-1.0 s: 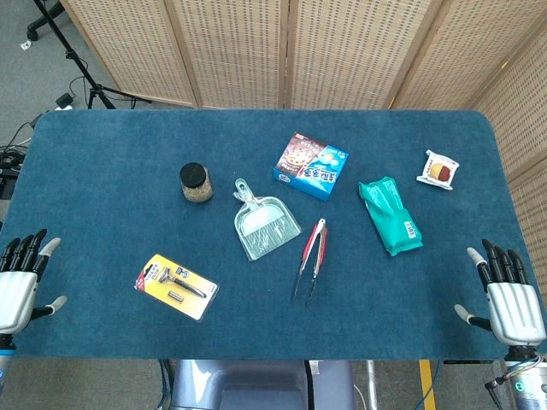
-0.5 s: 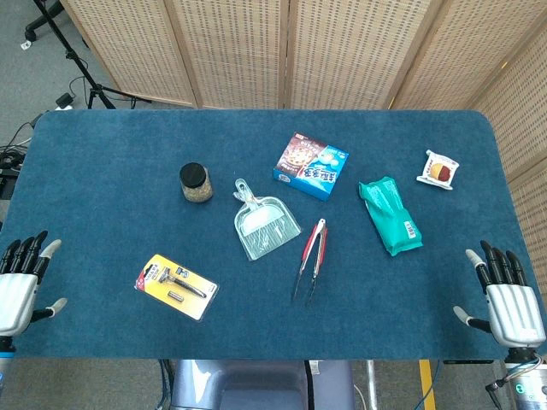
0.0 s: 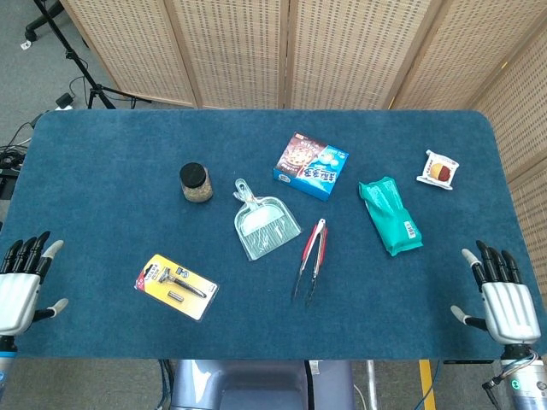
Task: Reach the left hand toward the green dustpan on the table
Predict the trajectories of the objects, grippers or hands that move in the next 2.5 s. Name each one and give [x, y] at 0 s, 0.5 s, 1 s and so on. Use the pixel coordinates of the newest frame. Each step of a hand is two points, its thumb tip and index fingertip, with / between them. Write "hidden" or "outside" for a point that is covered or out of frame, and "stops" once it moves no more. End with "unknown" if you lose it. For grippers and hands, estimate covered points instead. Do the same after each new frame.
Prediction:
left robot hand: [66, 302]/[62, 243] [79, 288]/[80, 230] [137, 259]/[158, 213] [186, 250]/[211, 212] [223, 251]/[245, 220] [238, 253]/[257, 226]
right robot hand: [453, 307]/[464, 250] [442, 312]/[448, 256] [438, 314]/[443, 258] [440, 314]/[446, 256] [442, 312]/[449, 255] [444, 311]/[450, 254]

